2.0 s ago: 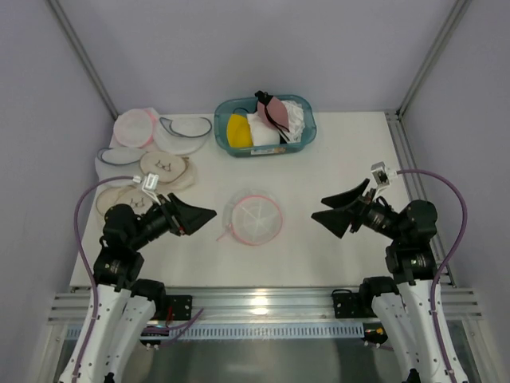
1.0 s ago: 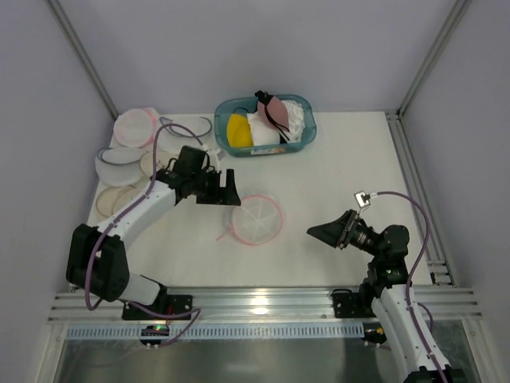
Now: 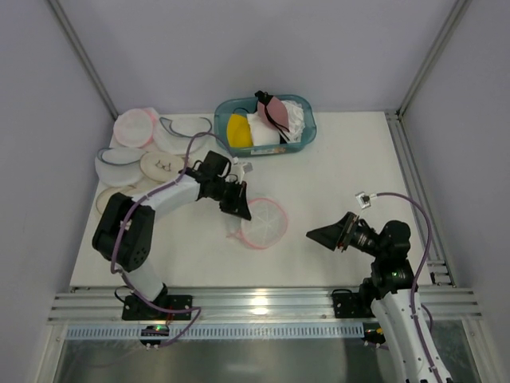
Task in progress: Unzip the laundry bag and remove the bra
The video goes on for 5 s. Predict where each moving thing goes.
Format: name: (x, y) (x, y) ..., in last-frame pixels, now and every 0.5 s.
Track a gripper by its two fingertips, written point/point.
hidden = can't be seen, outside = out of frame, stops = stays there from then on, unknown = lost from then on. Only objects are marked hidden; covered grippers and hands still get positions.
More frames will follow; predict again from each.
white mesh laundry bag with pink zipper: (257, 221) (257, 211) (257, 205) (257, 206) (258, 207) (257, 208) (248, 211) (244, 212) stops
robot's left gripper: (251, 219)/(251, 219) (261, 200)/(261, 200) (257, 192)/(257, 192) (255, 199)/(255, 199) (261, 195)/(261, 195) (258, 199)/(258, 198) (247, 206)/(247, 205) (237, 207)/(238, 207) stops
robot's right gripper: (307, 233)/(312, 231) (308, 232)/(317, 228) (281, 230)/(295, 226) (268, 220)/(281, 215) (258, 222)/(269, 219) (266, 218)/(266, 218) (272, 234)/(272, 234) (275, 248)/(283, 245) (253, 237)/(261, 235) (246, 232)/(250, 232) (247, 228)/(252, 227)

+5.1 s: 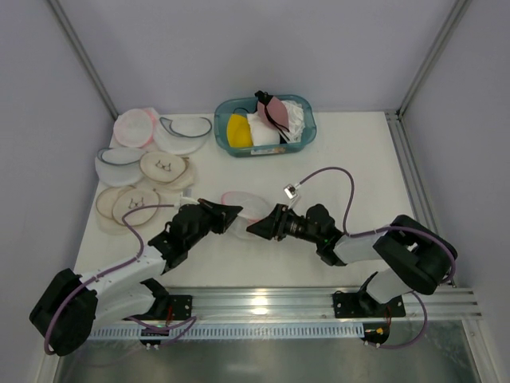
white mesh laundry bag with pink zipper: (246, 215) (246, 216) (247, 218) (255, 223) (269, 218) (282, 213) (283, 214) (282, 216) (283, 219) (281, 221) (278, 221)
robot's left gripper: (241, 207)/(241, 207) (241, 208)/(241, 208) (239, 210)/(239, 210) (246, 219)/(246, 219) (276, 207)/(279, 205) (257, 213)/(274, 204) (261, 243)/(276, 230) (270, 235)/(280, 221) (277, 219)/(279, 217) (271, 213)/(272, 213) (268, 216)/(268, 216)
robot's right gripper: (247, 228)/(252, 227) (250, 228)/(251, 228) (257, 231)/(257, 231) (277, 240)/(277, 240) (298, 236)/(298, 235) (297, 234)/(298, 234) (273, 239)/(273, 239) (274, 242)/(274, 242) (275, 244)/(275, 244) (286, 245)/(286, 245) (303, 239)/(303, 239)

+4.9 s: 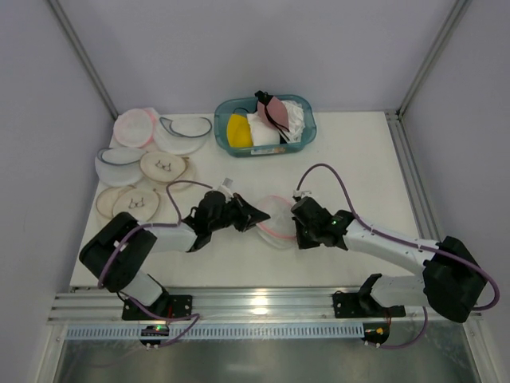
white mesh laundry bag with pink zipper: (277, 222) (279, 218) (266, 225) (264, 227) (262, 227) (261, 228) (260, 229) (266, 222) (273, 220) (272, 223) (272, 227)
robot's left gripper: (268, 216)/(269, 216) (267, 211)/(280, 200) (232, 223)/(248, 209) (232, 242)/(246, 224) (247, 237)/(258, 218) (255, 224)/(255, 224) (250, 221)/(250, 221) (258, 213)/(258, 213) (250, 219)/(265, 204) (238, 223)/(251, 207) (244, 230)/(256, 213)
robot's right gripper: (300, 242)/(300, 242) (302, 236)/(303, 236) (283, 240)/(283, 240) (268, 247)/(268, 246) (258, 249)/(258, 249) (262, 250)/(262, 250) (279, 246)/(280, 246) (294, 237)/(294, 237) (300, 231)/(301, 231) (278, 239)/(278, 239) (261, 246)/(261, 246)

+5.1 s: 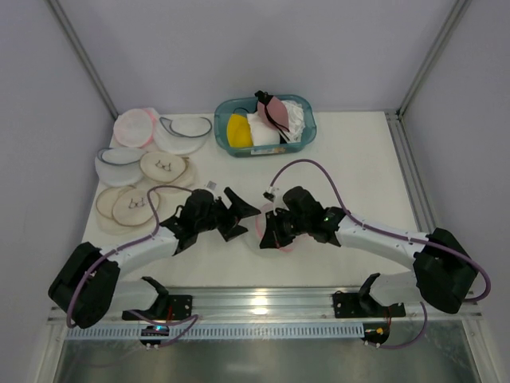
white mesh laundry bag with pink zipper: (272, 228) (273, 228) (269, 229) (261, 228) (262, 223) (265, 222) (269, 222) (271, 222) (272, 222) (276, 223) (285, 224)
robot's left gripper: (247, 228)/(260, 211) (263, 222)/(266, 219) (257, 216)/(257, 216) (248, 216)/(248, 216) (247, 216)/(247, 216) (239, 221)/(250, 205) (228, 224)/(239, 209) (220, 238)/(232, 223) (219, 241)/(230, 227) (219, 242)/(230, 228) (226, 224)/(238, 210)
robot's right gripper: (261, 246)/(261, 246) (261, 247)/(261, 247) (267, 250)/(267, 250) (283, 257)/(283, 257) (298, 235)/(298, 235) (300, 232)/(318, 229) (276, 219)/(291, 214) (252, 210)/(263, 206) (253, 211)/(256, 210) (263, 208)/(263, 208) (293, 204)/(293, 204)

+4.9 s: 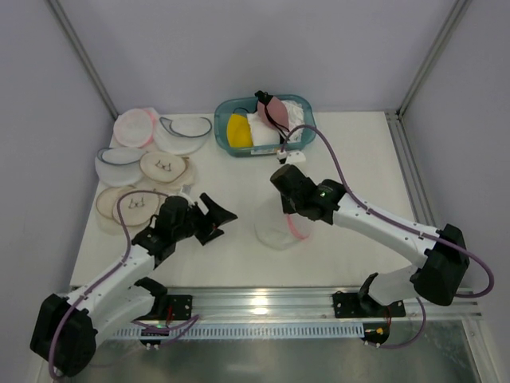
white mesh laundry bag with pink zipper: (283, 223) (293, 228) (293, 228) (294, 228) (299, 228) (302, 228) (303, 230) (304, 231) (306, 231) (299, 237) (295, 241)
pale green bra: hidden hidden hidden (291, 229) (288, 229) (285, 229) (285, 232) (286, 234) (288, 236) (282, 237) (282, 236)
robot's left gripper: (223, 230)/(236, 216) (255, 214)/(268, 198) (277, 221)/(282, 213) (281, 214)/(281, 214) (272, 221)/(272, 221) (267, 222)/(267, 222) (265, 227)/(265, 227) stops
robot's right gripper: (289, 201)/(289, 201) (294, 213)/(295, 213) (290, 212)/(290, 212) (292, 212)/(292, 212) (331, 213)/(331, 213) (306, 212)/(330, 211) (273, 228)/(291, 223) (284, 230)/(302, 226) (296, 232)/(313, 229) (287, 237)/(289, 236) (286, 232)/(287, 231)

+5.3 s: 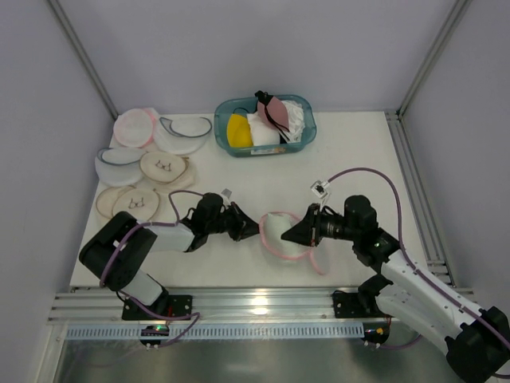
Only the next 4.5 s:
white mesh laundry bag with pink zipper: (293, 243) (288, 262) (285, 268) (285, 267) (285, 267) (284, 266) (284, 266) (273, 261) (249, 247) (249, 243)
pale green bra: (283, 235) (274, 217) (280, 183) (278, 124) (286, 118) (295, 121) stops
robot's left gripper: (264, 228)/(264, 228) (264, 228)/(264, 228) (263, 229)/(263, 229) (262, 227)/(262, 227) (260, 226)/(260, 226) (259, 225)/(259, 225) (258, 225)/(258, 225) (246, 229)/(246, 229) (208, 235)/(208, 235) (212, 246)/(212, 246)
robot's right gripper: (282, 236)/(282, 235) (281, 231)/(281, 230) (294, 178)/(295, 178) (287, 118)/(289, 118) (295, 111)/(297, 111) (295, 121)/(319, 123) (304, 128)/(332, 131) (300, 231)/(328, 232) (298, 256)/(326, 256) (280, 247)/(306, 249)

